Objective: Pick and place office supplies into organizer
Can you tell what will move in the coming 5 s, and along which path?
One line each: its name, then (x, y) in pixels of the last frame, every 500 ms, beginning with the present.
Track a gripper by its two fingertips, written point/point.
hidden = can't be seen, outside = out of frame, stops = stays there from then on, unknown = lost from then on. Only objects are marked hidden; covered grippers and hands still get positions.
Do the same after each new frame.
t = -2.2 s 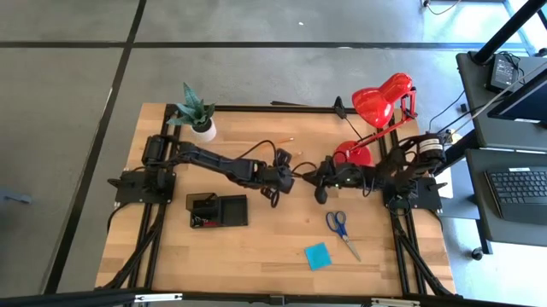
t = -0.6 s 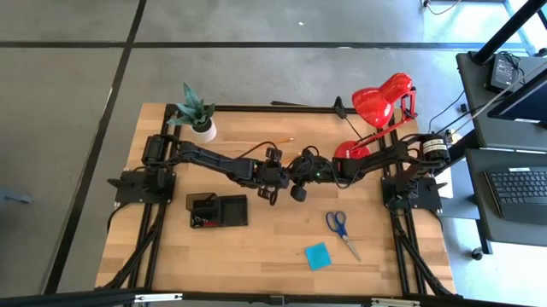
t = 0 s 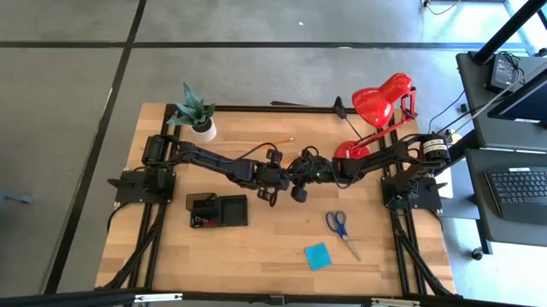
dark pen: hidden hidden hidden (228, 170) (216, 188) (213, 199) (212, 201) (211, 202) (208, 208) (205, 216) (203, 218)
robot's left gripper: (280, 170)/(280, 171) (270, 170)/(269, 171) (255, 168)/(255, 170) (229, 170)/(229, 172) (224, 188)/(224, 190) (221, 198)/(221, 200) (219, 201)/(218, 202) (217, 199)/(217, 202) (217, 200)/(216, 203) (217, 195)/(216, 202) (216, 172)/(216, 180)
robot's right gripper: (281, 178)/(282, 174) (294, 185)/(296, 178) (301, 186)/(302, 178) (297, 184)/(298, 176) (295, 184)/(297, 176) (294, 183)/(296, 176) (293, 183)/(295, 175) (293, 183)/(294, 175) (293, 183)/(294, 175) (293, 183)/(294, 175) (290, 171)/(293, 163)

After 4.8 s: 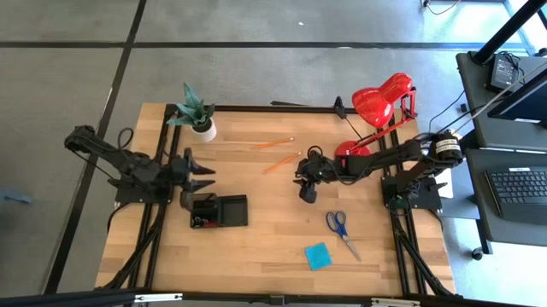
robot's right gripper: (292, 181)/(294, 173) (296, 151)/(299, 144) (299, 150)/(300, 144) (296, 155)/(298, 149) (296, 161)/(297, 155) (294, 172)/(294, 166) (292, 177)/(293, 171) (293, 177)/(294, 170) (303, 173)/(304, 165) (311, 175)/(312, 167) (308, 175)/(309, 168)

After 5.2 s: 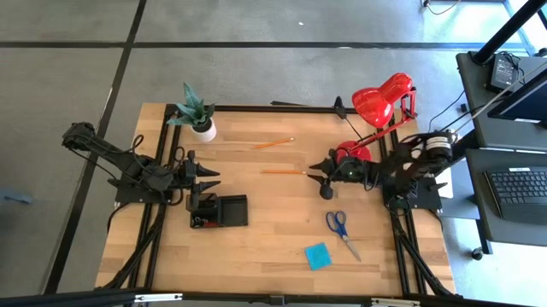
orange pencil: (284, 172) (284, 172) (284, 172) (284, 172) (284, 170) (285, 167) (285, 167) (278, 163) (263, 156) (248, 149) (244, 155)
robot's left gripper: (220, 175)/(221, 181) (220, 175)/(221, 181) (220, 175)/(221, 181) (220, 175)/(221, 181) (220, 175)/(221, 181) (220, 175)/(221, 181) (221, 175)/(221, 181) (232, 176)/(232, 184) (244, 161)/(245, 170) (253, 154)/(254, 162) (253, 150)/(254, 157)
robot's right gripper: (306, 175)/(308, 168) (306, 176)/(307, 168) (304, 178)/(305, 171) (305, 178)/(307, 170) (306, 176)/(307, 173) (306, 175)/(306, 174) (305, 173)/(305, 173) (303, 169)/(303, 169) (287, 161)/(288, 161) (268, 156)/(268, 155) (265, 161)/(265, 161)

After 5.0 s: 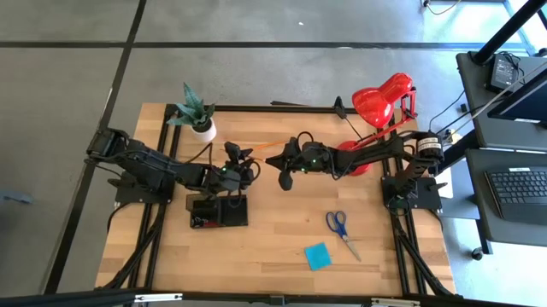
orange pencil: (244, 155) (244, 156) (244, 158) (231, 171) (218, 183) (207, 194) (207, 197) (206, 200) stops
robot's left gripper: (253, 150)/(254, 157) (253, 153)/(253, 155) (253, 155)/(253, 156) (246, 152)/(246, 153) (225, 169)/(225, 170) (217, 191)/(217, 192) (215, 193)/(215, 194) (215, 195)/(215, 196) (215, 193)/(215, 198) (210, 173)/(211, 178) (211, 165)/(213, 169)
robot's right gripper: (265, 161)/(265, 161) (265, 161)/(265, 161) (265, 166)/(265, 163) (270, 176)/(272, 164) (271, 177)/(273, 164) (271, 177)/(273, 165) (271, 177)/(274, 165) (271, 177)/(273, 165) (271, 177)/(273, 165) (273, 174)/(276, 162) (273, 149)/(278, 137)

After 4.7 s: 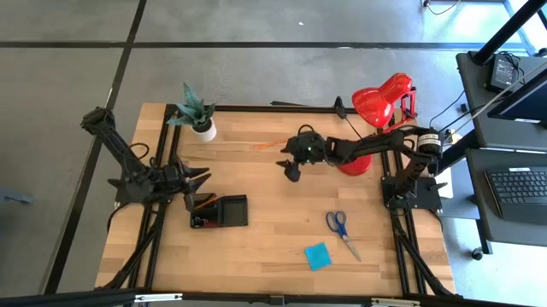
orange pencil: (273, 143) (273, 143) (273, 143) (273, 144) (275, 150) (276, 161) (274, 171) stops
robot's left gripper: (210, 170)/(211, 174) (213, 165)/(215, 169) (216, 165)/(218, 169) (217, 162)/(219, 166) (219, 165)/(220, 169) (219, 166)/(220, 170) (221, 169)/(222, 173) (234, 159)/(235, 166) (254, 159)/(254, 166) (258, 159)/(258, 166) (259, 161)/(259, 167)
robot's right gripper: (275, 164)/(279, 152) (276, 144)/(281, 133) (286, 131)/(295, 124) (283, 133)/(292, 126) (283, 139)/(292, 132) (280, 149)/(288, 141) (271, 164)/(277, 152) (284, 175)/(289, 162) (294, 179)/(298, 166) (298, 176)/(300, 163) (294, 180)/(295, 167)

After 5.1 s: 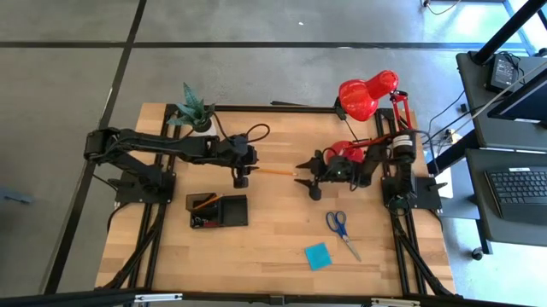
orange pencil: (274, 171) (274, 171) (274, 171) (274, 171) (274, 171) (274, 171) (276, 171) (275, 169) (267, 161) (262, 162) (257, 162)
robot's right gripper: (293, 180)/(295, 168) (292, 179)/(294, 167) (294, 181)/(295, 170) (296, 181)/(297, 173) (296, 182)/(297, 174) (297, 180)/(297, 176) (297, 178)/(297, 178) (296, 176)/(296, 175) (282, 167)/(282, 166) (270, 165)/(270, 165) (271, 165)/(271, 164)

